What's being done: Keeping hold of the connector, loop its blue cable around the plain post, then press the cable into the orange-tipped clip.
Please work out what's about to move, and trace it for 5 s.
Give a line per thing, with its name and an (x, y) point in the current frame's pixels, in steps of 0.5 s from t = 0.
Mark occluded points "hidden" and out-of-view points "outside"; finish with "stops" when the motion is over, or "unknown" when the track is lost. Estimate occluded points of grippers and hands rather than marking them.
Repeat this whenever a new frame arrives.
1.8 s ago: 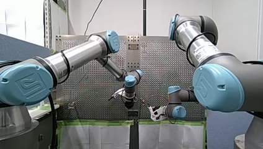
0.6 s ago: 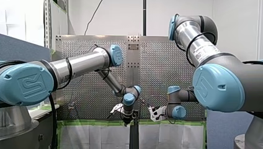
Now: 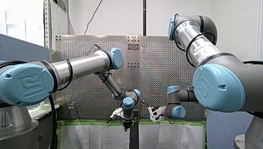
cable connector: (149, 107) (149, 107) (149, 107) (149, 107) (149, 107) (149, 107) (150, 107) (152, 106) (154, 106) (156, 105) (157, 104)
robot's left gripper: (128, 127) (129, 130) (129, 131) (128, 132) (132, 131) (132, 126) (131, 121) (131, 116) (129, 107) (130, 106) (133, 106)
robot's right gripper: (154, 111) (154, 111) (154, 111) (154, 111) (154, 111) (154, 111) (157, 111) (158, 111) (160, 111) (162, 110) (163, 109)

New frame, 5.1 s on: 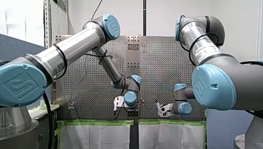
cable connector: (157, 104) (158, 102) (159, 101) (160, 101) (161, 100) (163, 98) (164, 97) (165, 96) stops
robot's left gripper: (133, 106) (134, 104) (135, 103) (135, 103) (133, 101) (133, 98) (133, 97) (132, 95) (131, 95) (132, 97) (132, 93)
robot's right gripper: (164, 108) (164, 107) (165, 105) (166, 105) (167, 103) (168, 101) (170, 98) stops

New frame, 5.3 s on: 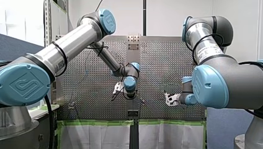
robot's left gripper: (132, 95) (142, 95) (142, 101) (141, 101) (140, 103) (140, 103) (140, 102) (140, 95) (138, 86) (137, 78) (133, 73)

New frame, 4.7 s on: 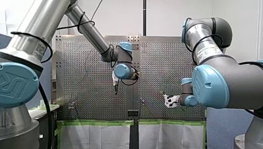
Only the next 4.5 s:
cable connector: (165, 97) (165, 97) (166, 98) (168, 94) (169, 90) (170, 87) stops
robot's left gripper: (136, 75) (130, 72) (124, 70) (118, 71) stops
robot's right gripper: (169, 99) (169, 99) (171, 100) (171, 97) (172, 94) (176, 90) stops

